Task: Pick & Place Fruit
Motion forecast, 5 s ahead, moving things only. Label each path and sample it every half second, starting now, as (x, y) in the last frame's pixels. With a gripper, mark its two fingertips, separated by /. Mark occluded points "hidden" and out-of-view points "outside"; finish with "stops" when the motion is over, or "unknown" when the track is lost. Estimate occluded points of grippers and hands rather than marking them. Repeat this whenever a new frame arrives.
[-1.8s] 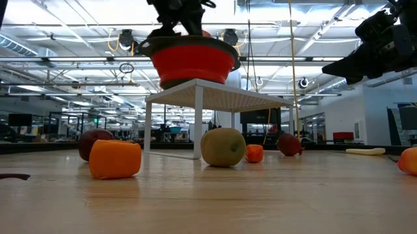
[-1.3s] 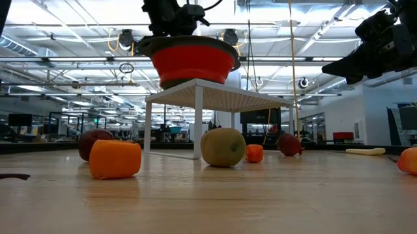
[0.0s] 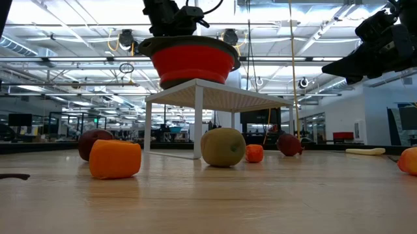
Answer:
robot's left gripper: (175, 72)/(188, 65) (174, 72)/(189, 64) (185, 35)/(196, 24) (175, 8)/(182, 1) outside outside (106, 5)/(110, 3) (65, 53)/(83, 50) (40, 84)/(89, 81) (51, 110)/(111, 104) (84, 114)/(133, 109)

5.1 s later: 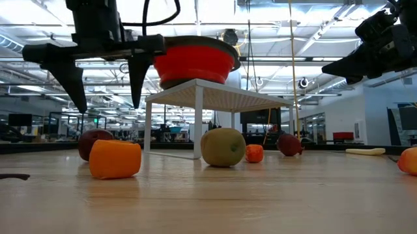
dark red round fruit: (96, 146) (96, 146) (96, 146) (96, 146) (95, 146) (93, 127) (98, 66) hidden hidden hidden hidden
robot's left gripper: (84, 115)/(134, 111) (72, 139)/(123, 142) (62, 154)/(115, 161) (68, 153)/(118, 160) (77, 154)/(107, 159) (72, 141)/(101, 145) (108, 67)/(130, 57) outside outside outside outside

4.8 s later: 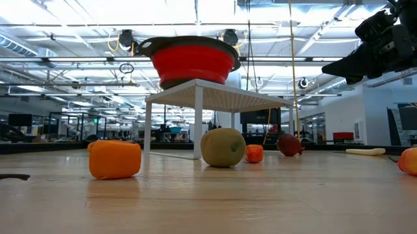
robot's left gripper: outside outside outside outside outside (206, 2)/outside (202, 35)/(209, 30) (186, 58)/(192, 56) (186, 59)/(192, 56) (185, 60)/(192, 57) (186, 48)/(194, 43)

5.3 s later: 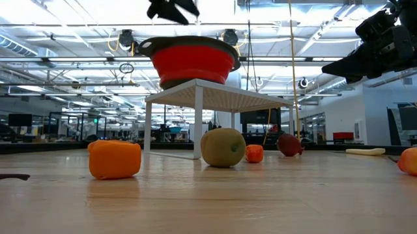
robot's left gripper: (189, 21)/(198, 11) outside outside outside outside (73, 28)/outside (80, 76)/(143, 57) (94, 129)/(153, 116) (96, 137)/(154, 125) (95, 164)/(155, 154) (83, 173)/(142, 166)

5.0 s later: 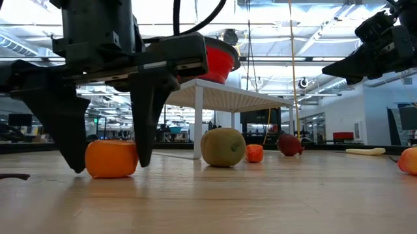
blocky orange fruit: (112, 159) (112, 158) (131, 123) (197, 1) hidden hidden hidden hidden hidden hidden hidden
robot's left gripper: (83, 173)/(142, 166) (87, 172)/(136, 167) (114, 146)/(140, 141) outside outside outside outside outside outside outside outside

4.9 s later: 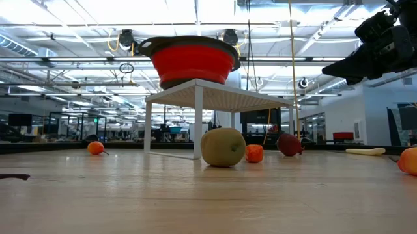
blocky orange fruit: hidden (225, 3) (194, 36) (184, 44) hidden hidden hidden hidden hidden hidden hidden
robot's left gripper: outside (226, 9)/outside (193, 39)/(202, 31) (183, 48)/(192, 41) (180, 62)/(188, 57) (180, 64)/(187, 59) (179, 65)/(189, 58) (174, 51)/(186, 40) (158, 24)/(171, 8) (152, 5)/outside (153, 1)/outside

